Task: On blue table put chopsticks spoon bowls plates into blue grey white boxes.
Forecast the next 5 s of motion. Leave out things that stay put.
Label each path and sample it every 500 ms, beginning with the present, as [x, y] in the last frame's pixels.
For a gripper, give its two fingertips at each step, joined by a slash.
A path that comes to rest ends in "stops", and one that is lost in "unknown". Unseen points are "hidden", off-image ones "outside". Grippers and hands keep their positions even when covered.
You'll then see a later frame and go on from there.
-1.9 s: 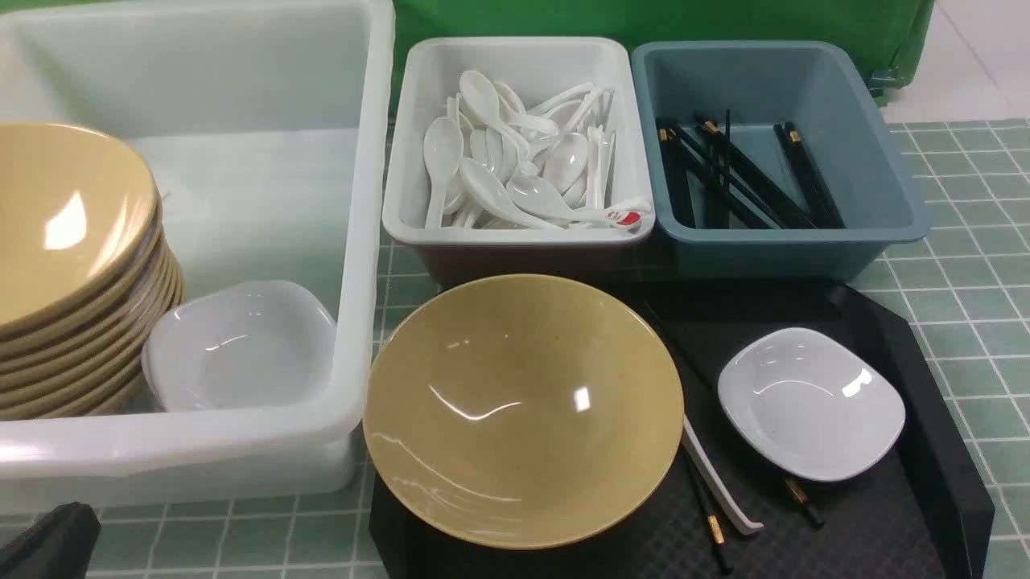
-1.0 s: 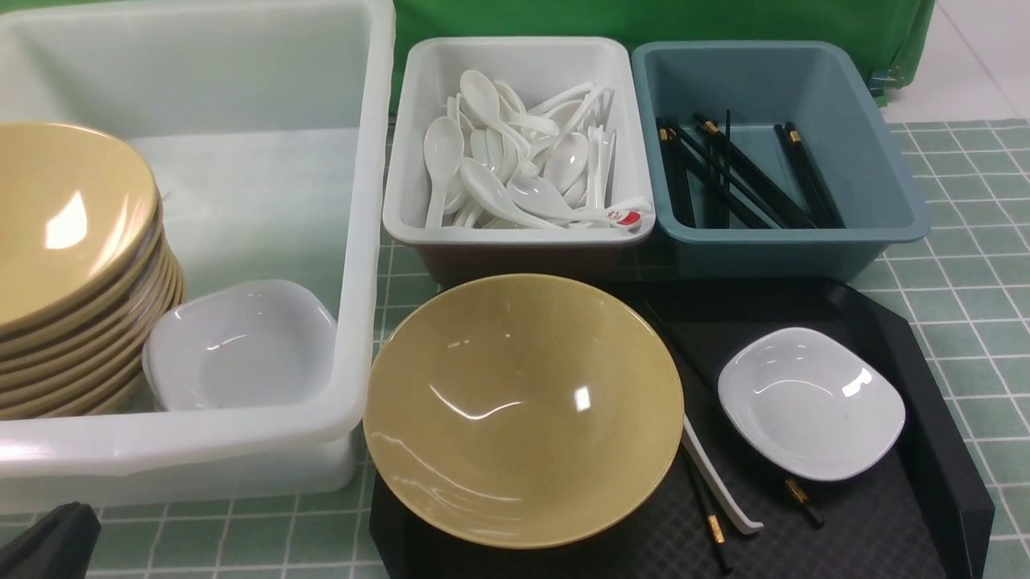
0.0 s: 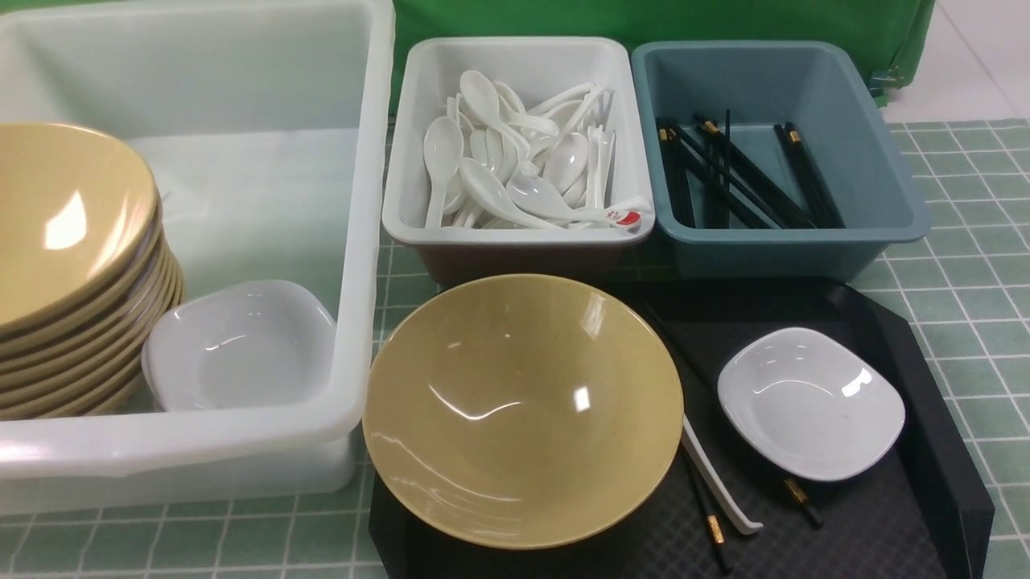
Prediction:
large tan bowl: [523, 410] [523, 410] [523, 410] [523, 411] [538, 414] [598, 417] [603, 416] [607, 413] [583, 261] [560, 109] [355, 153]
white soup spoon: [694, 445] [694, 445] [694, 445] [694, 445] [694, 445] hidden [665, 445] [668, 444] [669, 440] stops
black chopstick with gold band: [682, 444] [682, 444] [682, 444] [682, 444] [682, 444] [682, 444] [682, 444] [682, 444] [694, 441] [705, 439] [705, 439]
robot's left gripper: outside outside [138, 136]/[138, 136] [507, 226]/[508, 226] [607, 392]/[607, 393] [746, 408]/[746, 409] [507, 269]/[540, 291] [510, 331]/[539, 355] [539, 244]/[540, 245] outside outside
robot's right gripper: outside outside outside [919, 504]/[925, 500] [877, 551]/[882, 547] [854, 561]/[859, 557] [854, 560]/[858, 555] [852, 554]/[857, 549] [851, 547]/[855, 543] stops

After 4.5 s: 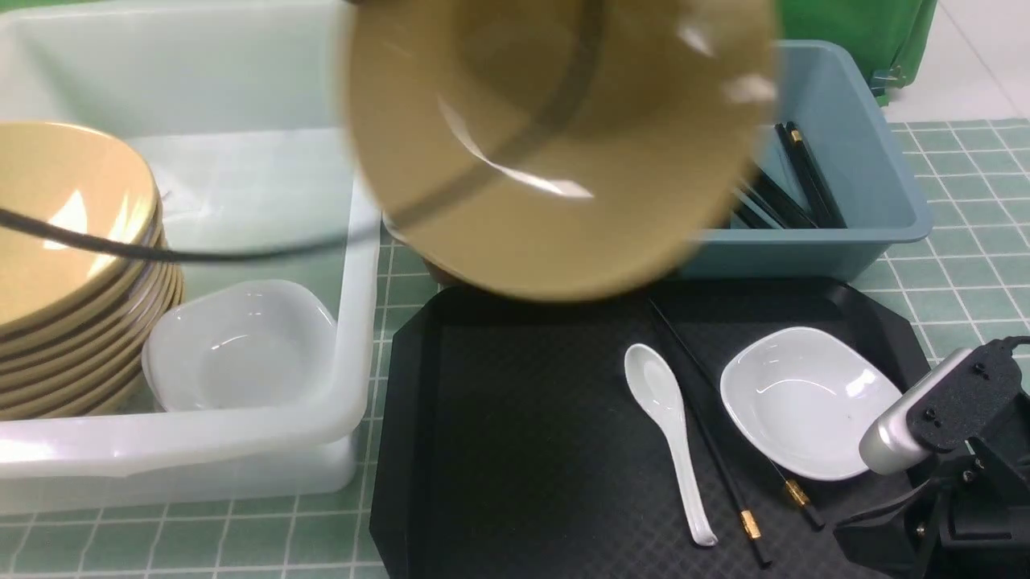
large tan bowl: [560, 109] [355, 153] [149, 197] [24, 223] [20, 220] stops
small white dish: [811, 404] [811, 404] [811, 404] [811, 404] [811, 404] [807, 406] [798, 399] [757, 338] [429, 321] [237, 323] [238, 331]
robot's left gripper: outside outside outside outside outside [4, 450]/[4, 450] outside stops
robot's right gripper: [850, 543]/[854, 538] [850, 542]/[854, 538] [848, 541]/[853, 537] [843, 539]/[853, 531] [831, 429]/[879, 395] [829, 396]/[879, 374] [839, 383]/[859, 375] [837, 287]/[846, 283] [344, 199]/[353, 193] [278, 267]/[317, 241] [637, 271]/[680, 239]

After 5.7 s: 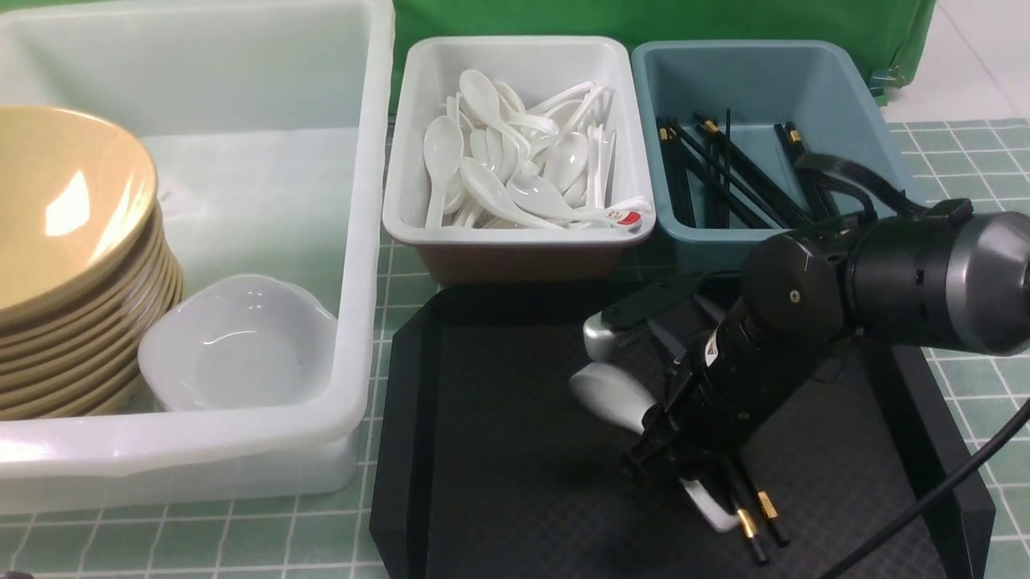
white soup spoon: [649, 437] [615, 396] [476, 66] [496, 114] stops
black chopstick with gold band: [719, 425] [723, 421] [723, 421] [723, 421] [723, 421] [722, 421] [719, 419] [720, 407] [725, 388] hidden [739, 177]
black chopstick with gold band: [705, 439] [713, 431] [713, 431] [713, 431] [713, 431] [712, 431] [709, 431] [697, 436] [678, 444] stops
robot's right gripper: [658, 477]/[682, 460] [644, 425]/[653, 416] [508, 133]/[526, 122] [656, 270]/[684, 252] [751, 432]/[773, 415] [746, 460]/[768, 444] [737, 459]/[759, 442] [752, 444]/[773, 425] [747, 448]/[753, 441] [780, 51]/[791, 44] [774, 147]/[810, 138]

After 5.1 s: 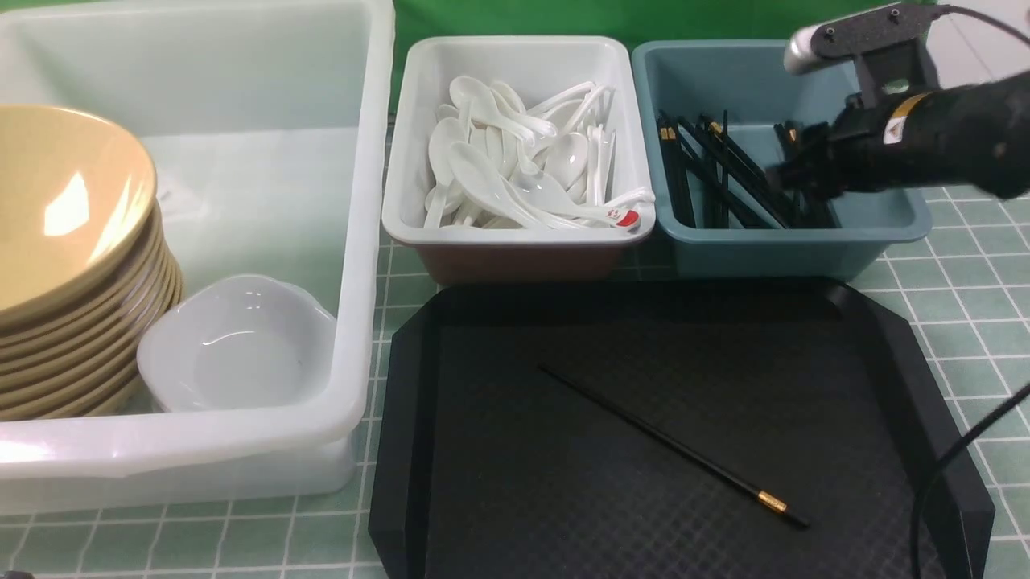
black chopstick with gold band: [674, 445] [674, 447] [671, 452] [738, 207] [791, 132] [797, 177] stops
robot's right gripper: [790, 168]/[831, 155] [724, 420]/[750, 391] [704, 483]/[712, 473] [707, 193]/[715, 184] [770, 122]/[795, 118] [987, 15]/[998, 11] outside outside outside outside outside

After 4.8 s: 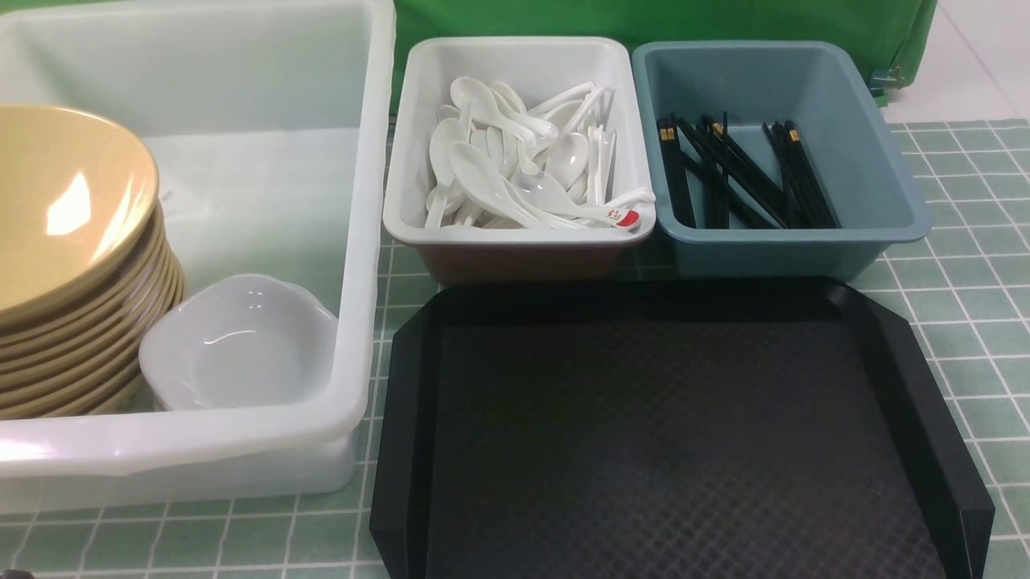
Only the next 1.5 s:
robot's left gripper: outside outside [58, 528]/[59, 528] [59, 528]/[59, 528]

